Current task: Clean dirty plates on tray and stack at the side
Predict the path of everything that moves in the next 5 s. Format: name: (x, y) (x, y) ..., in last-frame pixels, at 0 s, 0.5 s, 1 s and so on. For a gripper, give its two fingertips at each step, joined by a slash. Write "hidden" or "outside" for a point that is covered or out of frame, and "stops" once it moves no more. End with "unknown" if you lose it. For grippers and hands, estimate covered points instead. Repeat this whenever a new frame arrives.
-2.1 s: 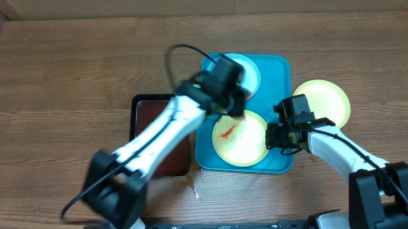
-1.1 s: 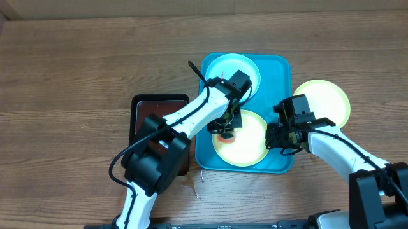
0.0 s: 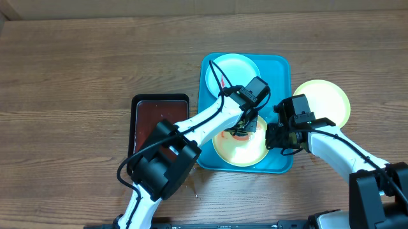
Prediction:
yellow plate: (240, 138) (238, 138) (244, 135) (245, 134) (245, 131) (249, 127) stops
green and orange sponge: (240, 134) (230, 131) (238, 130) (239, 136) (228, 127) (236, 122) (256, 132) (229, 132) (231, 128) (244, 125) (227, 127)
robot's left gripper: (241, 126)/(241, 126) (216, 124)/(216, 124) (241, 121)/(241, 121) (240, 133)/(240, 133) (221, 118)/(221, 118) (241, 117)/(241, 117) (256, 130)/(257, 130) (224, 125)/(225, 125) (228, 119)/(228, 119) (253, 123)/(254, 123) (224, 121)/(224, 121)

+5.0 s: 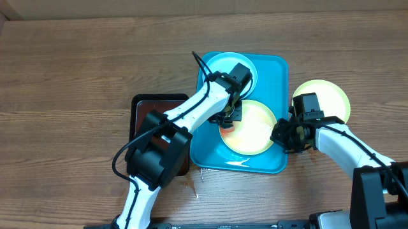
yellow plate: (248, 127) (247, 127) (248, 128) (250, 125) (237, 109) (181, 106) (174, 112) (170, 111) (170, 114) stops
green and orange sponge: (227, 127) (217, 126) (165, 120) (158, 146) (156, 142) stops
robot's left gripper: (224, 121)/(224, 121) (218, 118)/(219, 118) (156, 113)/(156, 113) (151, 144)/(162, 141) (115, 119)/(145, 105) (85, 118)/(116, 95) (81, 125)/(112, 103) stops
robot's right gripper: (274, 139)/(274, 139) (273, 140)/(273, 140) (275, 138)/(275, 138) (279, 141)/(279, 141) (275, 107)/(275, 107) (211, 96)/(212, 96) (203, 102)/(204, 102) (202, 104)/(202, 104) (198, 110)/(198, 110) stops

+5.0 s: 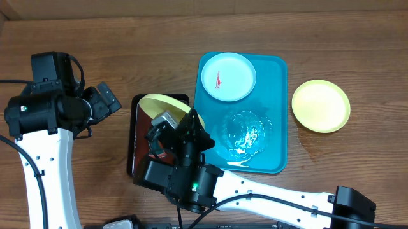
yellow plate: (171, 114) (171, 114) (193, 95) (265, 101) (318, 105) (321, 106) stops
light blue plate: (229, 76) (229, 76) (229, 76) (229, 76) (229, 76) (229, 76) (230, 82) (231, 87) (241, 91) (239, 120) (234, 129)
robot's left gripper: (80, 125)/(112, 103) (80, 125)/(112, 103) (80, 125)/(112, 103) (80, 125)/(112, 103) (80, 125)/(112, 103) (80, 125)/(112, 103) (80, 125)/(112, 103) (80, 125)/(112, 103) (80, 125)/(112, 103) (80, 122)/(111, 100) (110, 118)/(140, 103)
robot's right gripper: (198, 110)/(198, 110) (198, 109)/(198, 109) (229, 87)/(229, 87) (345, 95)/(345, 95) (338, 120)/(345, 128) (296, 87)/(310, 92) (252, 76)/(274, 76) (258, 87)/(259, 87) (271, 88)/(271, 88) (270, 128)/(270, 128) (258, 131)/(268, 133)

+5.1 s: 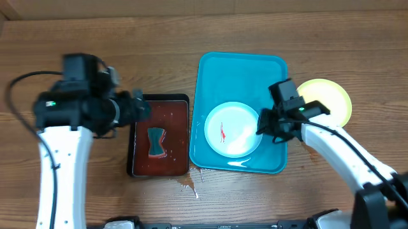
green and orange sponge: (156, 142) (156, 144) (157, 143) (155, 129) (152, 128) (150, 127) (150, 127) (152, 128) (197, 90) (226, 114) (225, 129)
robot's left gripper: (122, 121)/(151, 109) (150, 143)/(162, 140) (158, 146)/(158, 146) (151, 118)/(151, 118) (148, 118)/(148, 118) (147, 118)/(147, 118) (147, 118)/(147, 118) (151, 122)/(151, 122) (190, 86)/(190, 86) (233, 122)/(234, 122) (215, 120)/(215, 120)
robot's right gripper: (259, 124)/(270, 126) (264, 115)/(272, 116) (272, 116)/(273, 116) (274, 119)/(280, 120) (257, 129)/(265, 130) (261, 133)/(261, 133) stops

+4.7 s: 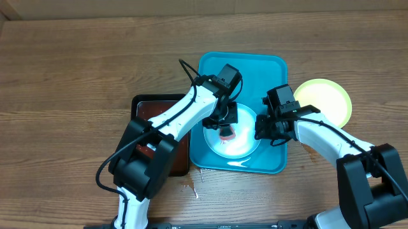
light blue plate: (232, 130) (232, 130) (233, 131) (233, 132) (232, 132) (231, 132) (231, 132) (231, 132) (231, 132) (233, 134) (226, 121)
green and orange sponge: (227, 132) (224, 127) (224, 137) (219, 144) (230, 137) (238, 134) (227, 139) (204, 135) (165, 124) (156, 137) (160, 144)
robot's left gripper: (223, 125)/(223, 125) (228, 120)/(228, 120) (237, 137)/(237, 137) (213, 139)/(213, 139) (215, 121)/(216, 121) (244, 131)/(244, 131) (215, 140)/(215, 140) (203, 131)/(203, 131) (150, 105)/(150, 105) (155, 140)/(155, 140) (136, 125)/(158, 118)
robot's right gripper: (260, 132)/(260, 132) (260, 132)/(260, 132) (260, 133)/(261, 133) (260, 133)/(260, 133) (259, 132)/(259, 132) (259, 133)/(259, 133) (259, 133)/(259, 133) (259, 133)/(259, 133) (259, 133)/(259, 133) (260, 135)/(260, 135) (267, 120)/(267, 120)

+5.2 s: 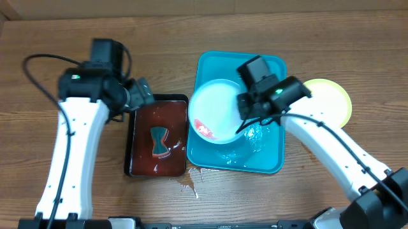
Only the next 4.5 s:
light blue plate: (219, 111) (193, 113) (166, 114) (169, 113) (169, 110) (166, 108) (166, 108) (221, 105) (275, 101) (330, 97)
robot's left gripper: (114, 114)/(146, 98) (88, 113)/(121, 92) stops
robot's right gripper: (252, 106)/(252, 106) (206, 106)/(206, 106) (198, 107)/(198, 107) (198, 107)/(198, 107) (196, 103)/(196, 103) (194, 102)/(194, 101) (193, 102)/(194, 102) (200, 102)/(200, 102) (286, 63)/(286, 63) (350, 120)/(350, 120)

